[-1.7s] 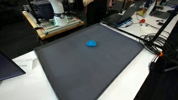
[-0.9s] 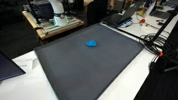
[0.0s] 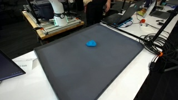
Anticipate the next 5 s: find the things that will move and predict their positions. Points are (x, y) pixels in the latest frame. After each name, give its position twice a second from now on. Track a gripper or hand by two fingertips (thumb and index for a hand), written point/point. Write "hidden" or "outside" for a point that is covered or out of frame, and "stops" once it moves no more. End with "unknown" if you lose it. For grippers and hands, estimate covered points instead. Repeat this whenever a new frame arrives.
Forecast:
wooden hand roller: hidden (95, 8) (93, 7) (92, 4) (91, 4) (91, 4) (91, 5) (90, 5) (89, 5) (88, 5) (91, 4)
human hand: (105, 9)/(106, 12) (98, 5)/(98, 8) (93, 2)/(93, 4) (90, 1)/(92, 3) (90, 0)/(92, 2) (90, 1)/(92, 2) (90, 1)/(92, 3) (95, 2)/(97, 4) (102, 4)/(103, 6) (108, 5)/(108, 8) (102, 3)/(102, 6)

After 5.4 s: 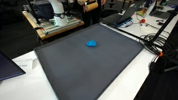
wooden hand roller: (91, 4) (99, 12) (102, 19) (103, 19) (102, 25) (101, 30) (100, 33) (99, 35) (100, 37) (101, 38) (101, 39)
robot gripper: outside outside (102, 6)/(106, 6) (104, 7)/(108, 7) (103, 13)/(107, 14) (102, 20)/(106, 21) (103, 23)/(106, 25) (103, 26)/(107, 28) (105, 28)/(108, 30) (106, 29)/(109, 31) (104, 32)/(107, 32)
human hand: (102, 3)/(102, 5) (105, 4)/(106, 6) outside outside outside outside (105, 2)/(106, 4) (105, 5)/(105, 7) stops

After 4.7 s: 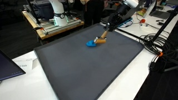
wooden hand roller: (102, 38) (101, 40) (101, 43) (99, 41) (96, 39) (93, 37) (92, 37) (91, 39) (89, 40) (90, 38) (92, 34)
robot gripper: (105, 30)/(109, 31) (102, 34)/(106, 33) (101, 39)/(105, 37) (98, 37)/(101, 35) (94, 34)/(97, 33) (90, 32)/(93, 30) (88, 31)/(91, 30) (86, 33)/(90, 31) (84, 33)/(88, 32) (85, 30)/(88, 29) (89, 25)/(92, 24)
human hand: (105, 5)/(105, 7) (105, 4)/(105, 6) outside outside outside (101, 5)/(101, 8) (102, 5)/(102, 7) (102, 5)/(103, 7) (102, 5)/(102, 7) (103, 5)/(103, 8) (103, 6)/(104, 8)

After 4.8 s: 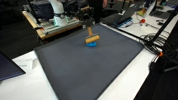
wooden hand roller: (91, 36) (93, 31) (95, 26) (95, 25) (95, 29) (94, 34) (93, 36) (93, 38) (93, 40) stops
robot gripper: (87, 27)/(91, 26) (90, 21)/(94, 20) (93, 15)/(97, 15) (95, 13)/(98, 13) (94, 20)/(97, 19) (93, 26)/(97, 26) (92, 30)/(95, 29) (92, 32)/(95, 31) (92, 34)/(95, 33) stops

